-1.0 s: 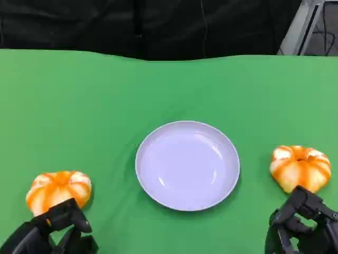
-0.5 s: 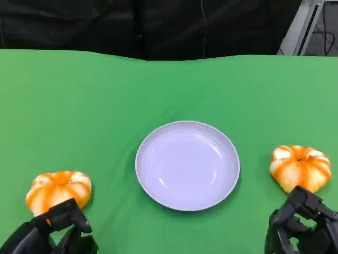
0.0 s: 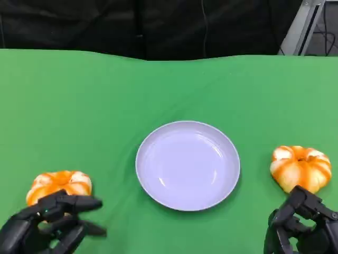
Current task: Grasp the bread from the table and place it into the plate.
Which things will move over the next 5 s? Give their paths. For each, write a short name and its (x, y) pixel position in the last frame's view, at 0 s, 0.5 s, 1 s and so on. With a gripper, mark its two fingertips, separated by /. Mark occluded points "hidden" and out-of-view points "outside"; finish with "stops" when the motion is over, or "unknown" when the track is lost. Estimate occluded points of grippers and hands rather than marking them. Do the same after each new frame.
orange-striped bread roll: (59, 196) (59, 196) (59, 196) (59, 196) (60, 193) (62, 190) (70, 179) (94, 156) (163, 144) (190, 146) (179, 160)
left gripper: (83, 226)/(101, 203) (80, 239)/(77, 169) (71, 235)/(73, 172) (61, 231)/(68, 174) (62, 222)/(67, 172) (67, 216)/(69, 173) (76, 203)/(72, 163) (100, 180)/(95, 139) (165, 169)/(166, 126) (189, 168)/(196, 129) (174, 178)/(190, 130)

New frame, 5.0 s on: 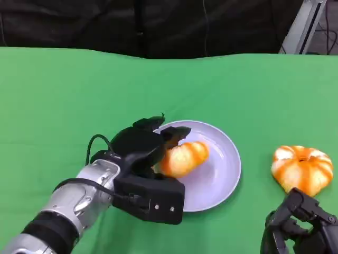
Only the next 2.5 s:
orange-striped bread roll: (179, 160) (174, 173) stops
left gripper: (174, 178)/(190, 130) (178, 182)/(190, 122) (151, 151)/(170, 145) (78, 206)/(88, 206) (70, 232)/(75, 231) (68, 233)/(72, 233)

